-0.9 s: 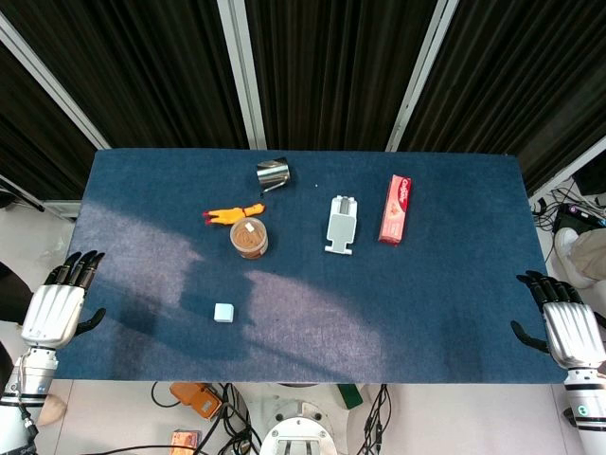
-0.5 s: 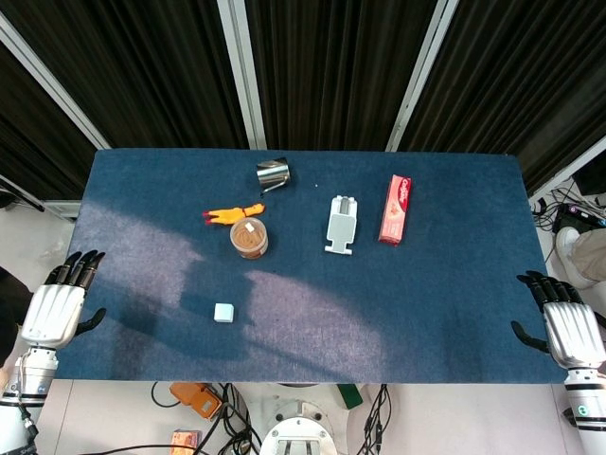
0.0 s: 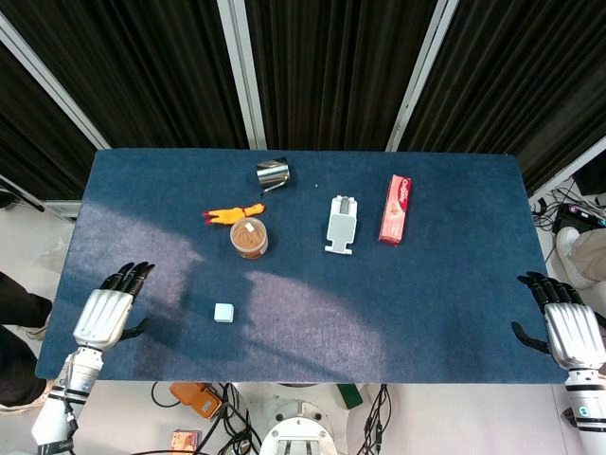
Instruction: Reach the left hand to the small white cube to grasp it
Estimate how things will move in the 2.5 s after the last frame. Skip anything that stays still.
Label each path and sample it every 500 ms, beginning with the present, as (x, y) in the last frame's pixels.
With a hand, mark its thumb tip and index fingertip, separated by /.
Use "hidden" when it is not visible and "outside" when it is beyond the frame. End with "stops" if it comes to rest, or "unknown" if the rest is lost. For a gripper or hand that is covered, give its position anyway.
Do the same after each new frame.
left robot hand: (148, 318)/(153, 265) (193, 324)/(204, 275) (204, 329)/(215, 289) (214, 331)/(222, 296) (220, 329)/(227, 301) (224, 320)/(230, 296)

